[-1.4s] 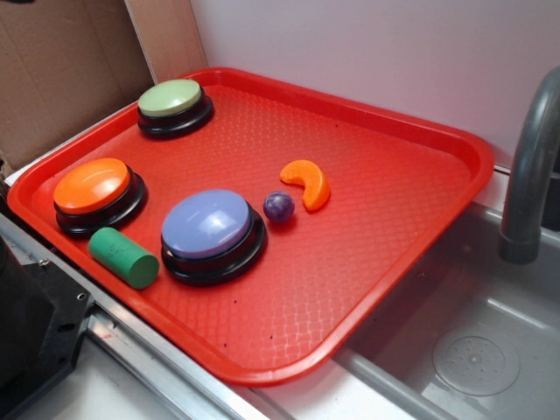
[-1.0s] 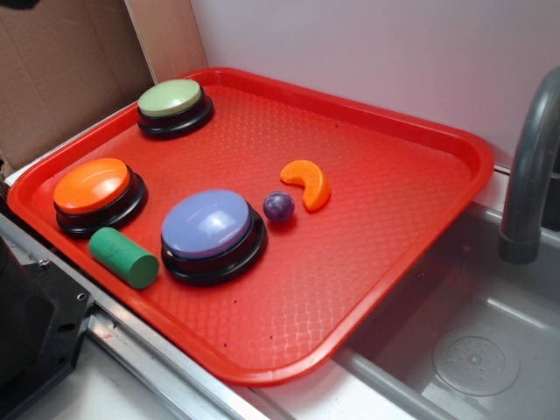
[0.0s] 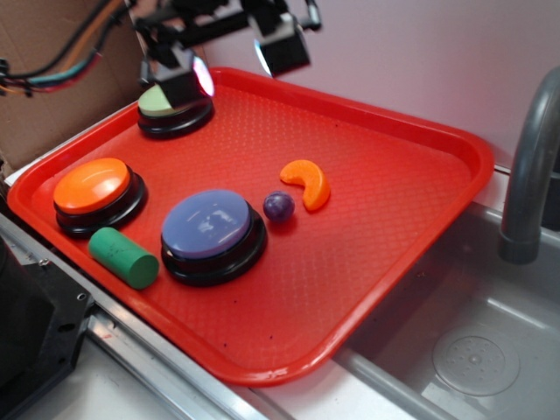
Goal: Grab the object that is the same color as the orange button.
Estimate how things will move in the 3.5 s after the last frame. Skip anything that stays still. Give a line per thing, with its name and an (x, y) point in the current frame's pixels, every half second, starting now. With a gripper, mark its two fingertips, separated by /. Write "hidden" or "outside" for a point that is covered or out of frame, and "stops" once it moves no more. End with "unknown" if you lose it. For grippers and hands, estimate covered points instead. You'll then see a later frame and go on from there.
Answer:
orange toy fruit slice: (309, 182) (309, 182) (309, 182) (309, 182) (309, 182) (309, 182) (309, 180) (291, 165)
robot's right gripper: (207, 102)/(283, 74) (268, 143)/(339, 126) (296, 166)/(364, 153) (296, 182)/(363, 169) (290, 190)/(356, 176) (294, 190)/(346, 180) (301, 186)/(337, 179) (281, 156)/(316, 157)

